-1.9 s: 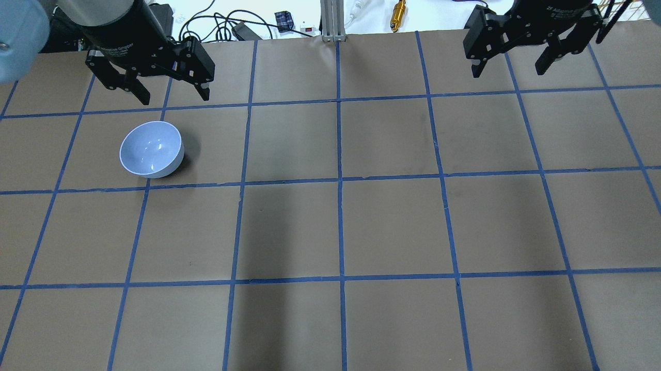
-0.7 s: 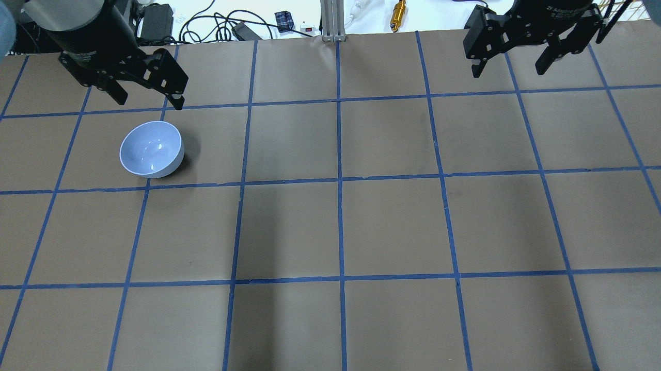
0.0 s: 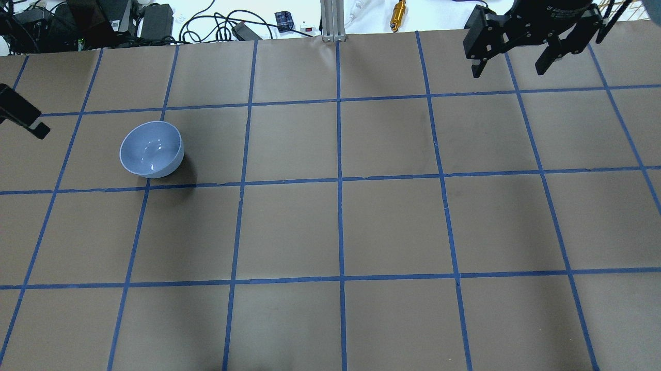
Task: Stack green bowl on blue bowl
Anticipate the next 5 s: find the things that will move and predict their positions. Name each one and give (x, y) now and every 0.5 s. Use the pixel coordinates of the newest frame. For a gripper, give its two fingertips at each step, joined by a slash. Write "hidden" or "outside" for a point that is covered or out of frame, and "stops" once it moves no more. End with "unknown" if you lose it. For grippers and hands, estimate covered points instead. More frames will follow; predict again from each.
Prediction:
robot's left gripper: (10, 123)/(51, 137) outside outside outside outside outside outside outside outside outside outside

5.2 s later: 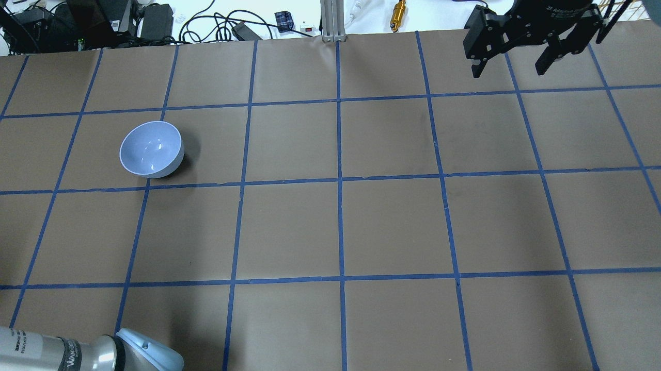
green bowl: hidden hidden hidden (44, 104) (80, 111) (116, 119) (144, 127) (146, 138) (148, 147) stops
robot's left gripper: outside outside outside (45, 130)/(44, 132) (119, 118)/(118, 120) (141, 141)/(140, 143) (145, 157)/(144, 159) (144, 166)/(143, 168) (146, 163)/(143, 174) (140, 143)/(131, 176) (107, 122)/(102, 163)

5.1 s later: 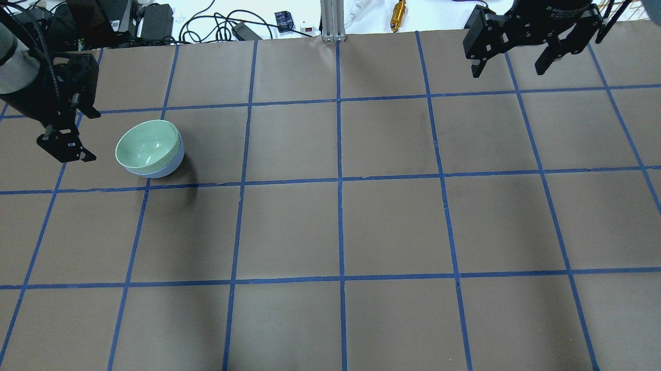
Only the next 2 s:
robot's left gripper: (103, 120)/(99, 162) (75, 111)/(91, 150) (113, 99)/(160, 116) (172, 106)/(228, 108) (176, 110)/(232, 109)

